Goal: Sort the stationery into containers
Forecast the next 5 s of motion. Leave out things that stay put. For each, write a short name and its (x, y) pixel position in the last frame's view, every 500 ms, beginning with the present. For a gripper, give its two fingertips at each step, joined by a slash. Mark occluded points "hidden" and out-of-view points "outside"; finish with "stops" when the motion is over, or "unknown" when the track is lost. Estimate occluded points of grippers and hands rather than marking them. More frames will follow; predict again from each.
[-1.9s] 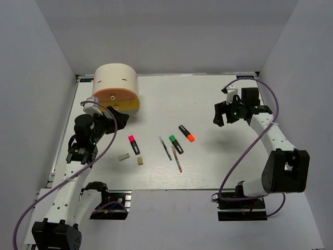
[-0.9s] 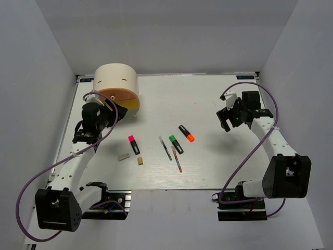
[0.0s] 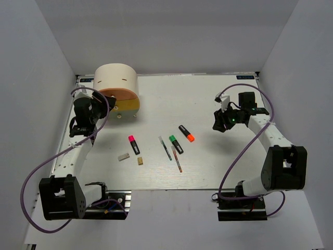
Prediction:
orange highlighter: (186, 133) (186, 133) (186, 133) (186, 133) (186, 133) (186, 133) (186, 133) (187, 132) (178, 118) (158, 91) (127, 89)
robot's left gripper: (108, 105)/(114, 98) (109, 100)/(114, 95) (110, 97)/(114, 94) (112, 96)/(114, 94) (111, 102)/(113, 100) (109, 110)/(115, 103) (106, 115)/(114, 109) (106, 134)/(114, 129) (109, 141)/(118, 134) (115, 146)/(123, 140) (116, 146)/(124, 140)
robot's right gripper: (213, 128)/(218, 123) (213, 127)/(218, 122) (213, 126)/(218, 121) (213, 126)/(218, 121) (209, 128)/(218, 119) (205, 128)/(213, 119) (191, 131)/(195, 128) (183, 135)/(191, 128) (185, 132)/(186, 131) (159, 93)/(160, 89) (121, 90)/(121, 85)

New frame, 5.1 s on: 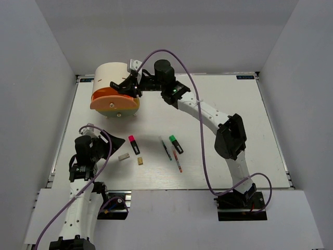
orange highlighter: (121, 89) (119, 88) hidden (116, 94) stops
pink highlighter: (134, 145) (134, 145) (134, 145) (134, 145) (134, 145) (134, 145) (134, 145) (135, 144) (136, 144) (137, 143) (146, 145)
robot's left gripper: (116, 146)/(124, 140) (118, 148)/(126, 141) (119, 148)/(127, 141) (122, 155)/(130, 147) (129, 149)/(136, 145) (132, 141)/(140, 137) (130, 144)/(140, 140) (133, 145)/(138, 142) (133, 145)/(140, 141) (134, 144)/(139, 142) (142, 146)/(146, 145)
robot's right gripper: (118, 90)/(119, 85) (114, 88)/(116, 84) (114, 91)/(116, 82) (136, 74)/(141, 67) (193, 106)/(194, 105) (203, 117)/(205, 116) (206, 118)/(207, 117) (207, 118)/(209, 117) (207, 120)/(209, 119) stops

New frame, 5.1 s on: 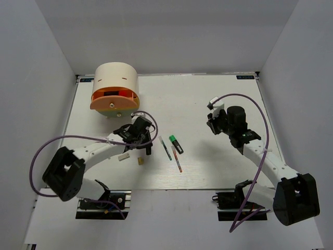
pink highlighter: (148, 145) (153, 98) (136, 81) hidden hidden hidden hidden hidden hidden hidden hidden
green highlighter: (176, 144) (176, 144) (176, 144) (176, 144) (176, 144) (176, 144) (176, 144) (176, 144) (176, 144) (177, 144) (179, 137)
robot's left gripper: (146, 144)/(151, 143) (151, 97)/(156, 96) (120, 78)/(124, 75) (108, 83)/(111, 79) (106, 87)/(110, 83) (106, 89)/(112, 82) (106, 79)/(115, 69) (114, 112)/(128, 103) (113, 136)/(126, 126) (114, 140)/(126, 130) (115, 145)/(127, 135)
robot's right gripper: (207, 123)/(209, 121) (207, 124)/(208, 123) (207, 126)/(209, 125) (207, 126)/(209, 124) (207, 126)/(209, 125) (207, 127)/(209, 124) (199, 134)/(207, 125) (181, 140)/(186, 133) (174, 143)/(181, 135) (172, 142)/(178, 136) (176, 141)/(179, 137)

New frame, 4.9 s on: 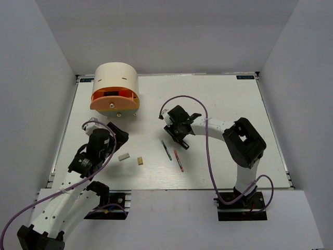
green highlighter: (181, 142) (170, 114) (136, 81) (124, 82) (119, 84) (119, 84) hidden hidden hidden (121, 97) (121, 97)
robot's left gripper: (114, 144)/(127, 133) (116, 146)/(128, 136) (116, 147)/(128, 136) (117, 147)/(128, 137) (118, 147)/(130, 137) (119, 146)/(131, 137) (119, 146)/(131, 136) (120, 144)/(132, 135) (121, 129)/(124, 126) (117, 117)/(127, 110) (114, 123)/(120, 114)
robot's right gripper: (175, 140)/(178, 136) (163, 114)/(166, 109) (128, 79)/(130, 73) (115, 80)/(117, 75) (111, 81)/(113, 76) (111, 83)/(113, 78) (112, 87)/(114, 80) (115, 88)/(117, 80) (148, 71)/(150, 69) (192, 104)/(193, 103) (198, 109)/(199, 108)

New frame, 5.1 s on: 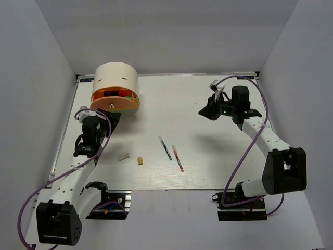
robot's left gripper: (114, 123)/(120, 114) (112, 116)/(117, 107) (112, 115)/(116, 106) (112, 110)/(117, 101) (112, 105)/(117, 97) (113, 103)/(117, 95) (112, 105)/(117, 96) (112, 115)/(118, 110) (114, 112)/(119, 107) (114, 110)/(119, 105) (116, 107)/(118, 105)
robot's right gripper: (199, 112)/(200, 111) (200, 118)/(201, 117) (200, 119)/(201, 118) (200, 120)/(201, 119) (200, 120)/(201, 119) (201, 121)/(202, 119) stops

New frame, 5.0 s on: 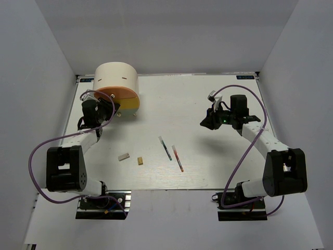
thin orange pen: (178, 158) (178, 158) (178, 158) (178, 158) (178, 158) (178, 159) (181, 157) (184, 154) (155, 102) (131, 95) (124, 93)
robot's left gripper: (116, 107)/(118, 105) (116, 112)/(118, 110) (113, 120)/(120, 113) (110, 123)/(119, 115) (110, 145)/(120, 136) (110, 148)/(119, 138) (110, 149)/(119, 138) (111, 150)/(121, 140) stops
robot's right gripper: (200, 123)/(202, 121) (200, 124)/(202, 122) (199, 127)/(202, 123) (190, 134)/(192, 130) (177, 148)/(179, 144) (174, 152)/(179, 147) (174, 154)/(178, 149) (178, 151)/(179, 149) (148, 99)/(149, 97) (124, 93)/(124, 91) (115, 92)/(115, 90)

